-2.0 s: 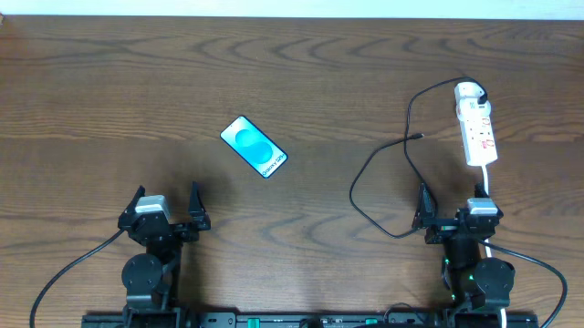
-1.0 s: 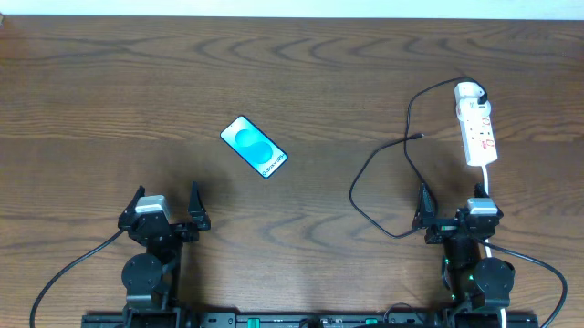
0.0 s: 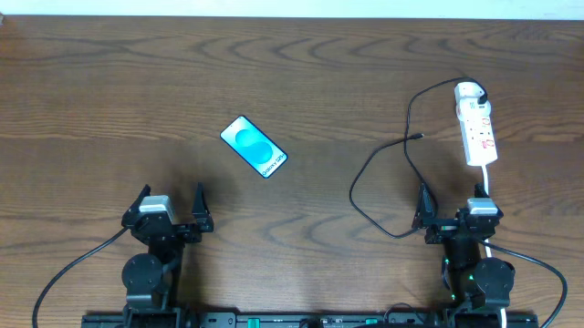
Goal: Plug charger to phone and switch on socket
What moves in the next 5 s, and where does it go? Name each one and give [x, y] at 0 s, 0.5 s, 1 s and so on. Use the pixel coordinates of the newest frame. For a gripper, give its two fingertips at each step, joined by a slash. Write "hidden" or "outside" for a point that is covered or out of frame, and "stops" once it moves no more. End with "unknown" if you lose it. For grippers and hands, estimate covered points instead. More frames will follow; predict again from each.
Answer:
robot's left gripper: [151, 189]/[199, 186] [136, 172]/[189, 168] [157, 119]/[205, 113] [193, 136]/[229, 128] [196, 98]/[239, 71] [218, 137]/[248, 109] [239, 153]/[269, 128] [239, 156]/[267, 130] [238, 159]/[263, 130] [238, 159]/[263, 130] [244, 160]/[266, 135]

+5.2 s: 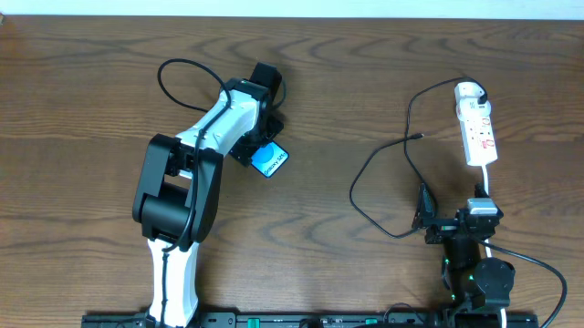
blue-screen Galaxy phone: [255, 147] [255, 150] [257, 159] [270, 149] [291, 147] [308, 145] [309, 143] stops
robot's left gripper: [247, 161]/[268, 137] [248, 159]/[267, 139] [244, 170]/[268, 152] [265, 160]/[290, 140] [301, 159]/[323, 134] [304, 156]/[325, 131] [306, 152]/[326, 126] stops
robot's right gripper: [424, 186]/[475, 184] [424, 186]/[475, 184] [424, 186]/[475, 184] [424, 186]/[475, 184] [424, 185]/[475, 184] [415, 185]/[441, 188] [417, 170]/[445, 169] [345, 132]/[372, 131] [309, 156]/[344, 157] [311, 149]/[337, 158] [316, 144]/[322, 147]

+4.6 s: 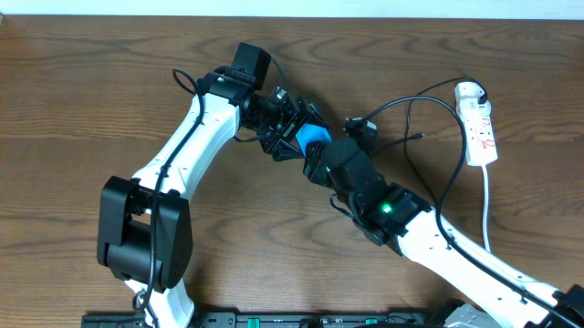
blue-screen Galaxy phone: [310, 140] [311, 141] [337, 136] [364, 128] [364, 124] [353, 124] [339, 128] [333, 129] [332, 126] [332, 120] [296, 110]
robot's left gripper: [306, 151]/[327, 126] [306, 151]/[327, 126] [299, 151]/[324, 117] [247, 145]/[261, 104] [240, 142]/[270, 119] [291, 129]/[321, 108] [298, 126]/[320, 102] [317, 128]/[331, 111] [330, 131]/[338, 122] [335, 128]/[337, 125] [323, 119]/[324, 118]
robot's right gripper: [309, 145]/[332, 153] [317, 145]/[320, 146] [325, 142]/[325, 142] [389, 134]/[389, 134] [364, 142]/[364, 142] [364, 134]/[364, 134] [343, 139]/[343, 139] [341, 139]/[341, 139] [343, 137]/[343, 137] [341, 130]/[341, 130] [340, 125]/[327, 141]

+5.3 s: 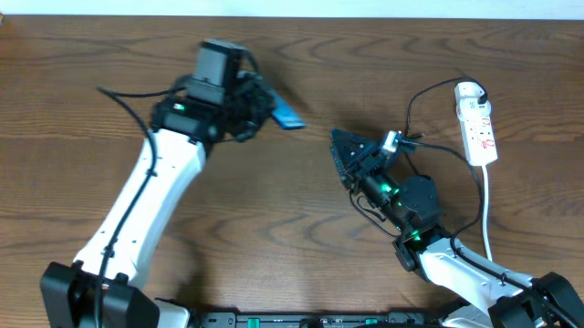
blue-screen Galaxy phone: [275, 104] [276, 110] [304, 117] [304, 117] [305, 117] [305, 117] [305, 117] [301, 115] [283, 106] [279, 108] [302, 99]
robot's left gripper: [269, 106]/[270, 104] [277, 113]/[278, 112] [303, 119]/[303, 117] [303, 119]/[304, 118] [303, 119]/[304, 118] [303, 119]/[304, 118] [303, 119]/[304, 118] [298, 116]/[299, 115] [276, 107]/[277, 105] [277, 107]/[277, 106] [286, 106]/[287, 105]
robot's right gripper: [333, 133]/[333, 144] [340, 149]/[362, 156] [368, 114]/[413, 125] [373, 140]/[403, 163] [392, 136]/[404, 157] [386, 143]/[386, 143] [357, 164]/[361, 164] [347, 174]/[370, 177] [350, 158]/[366, 163] [351, 162]/[351, 162] [387, 123]/[387, 123]

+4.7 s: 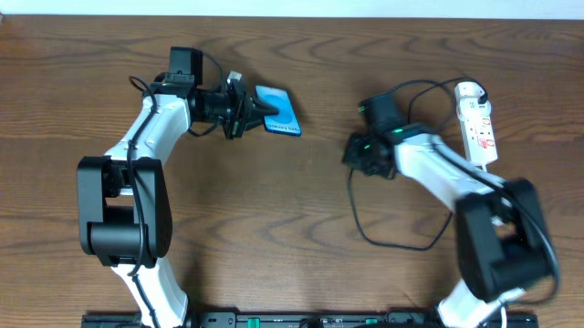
blue-screen Galaxy phone: [278, 110] [317, 91] [302, 77] [305, 77] [308, 78] [313, 85] [318, 96] stops
black charging cable: [412, 169] [415, 168] [407, 169] [404, 172] [401, 175] [398, 175] [398, 173] [399, 172] [397, 171] stops
robot's left gripper: [277, 113]/[277, 112] [313, 93]/[313, 93] [301, 81]/[301, 80] [321, 49]/[322, 49] [310, 83]/[310, 83] [314, 95]/[314, 94] stops
robot's right gripper: [354, 157]/[354, 157] [374, 148]/[374, 148] [336, 164]/[336, 164] [337, 178]/[337, 178] [341, 181]/[341, 181] [326, 184]/[326, 184] [327, 173]/[327, 173] [331, 168]/[331, 168] [329, 167]/[329, 167] [324, 166]/[324, 166] [323, 166]/[323, 166]

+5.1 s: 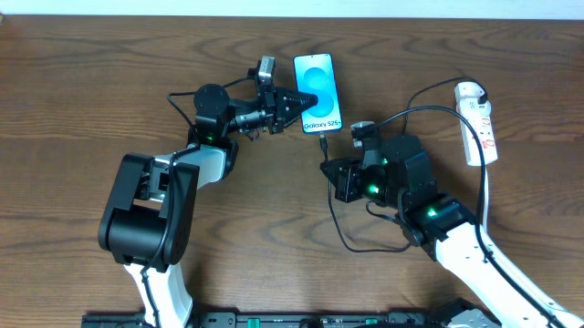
robot's left gripper: [316, 98]/[316, 97] [316, 98]/[316, 97] [316, 98]/[316, 97] [316, 98]/[316, 98] [316, 98]/[316, 98] [316, 98]/[316, 98] [316, 98]/[316, 98] [316, 99]/[316, 98] [315, 101]/[315, 101] [318, 110]/[318, 109] [318, 110]/[319, 109]
robot's right gripper: [322, 164]/[322, 164] [321, 164]/[321, 164] [322, 164]/[322, 164] [322, 164]/[322, 164] [324, 164]/[324, 164] [323, 164]/[323, 164] [323, 162]/[323, 162] [323, 161]/[323, 161] [325, 155]/[325, 155] [324, 152]/[332, 150] [335, 152]/[353, 148]

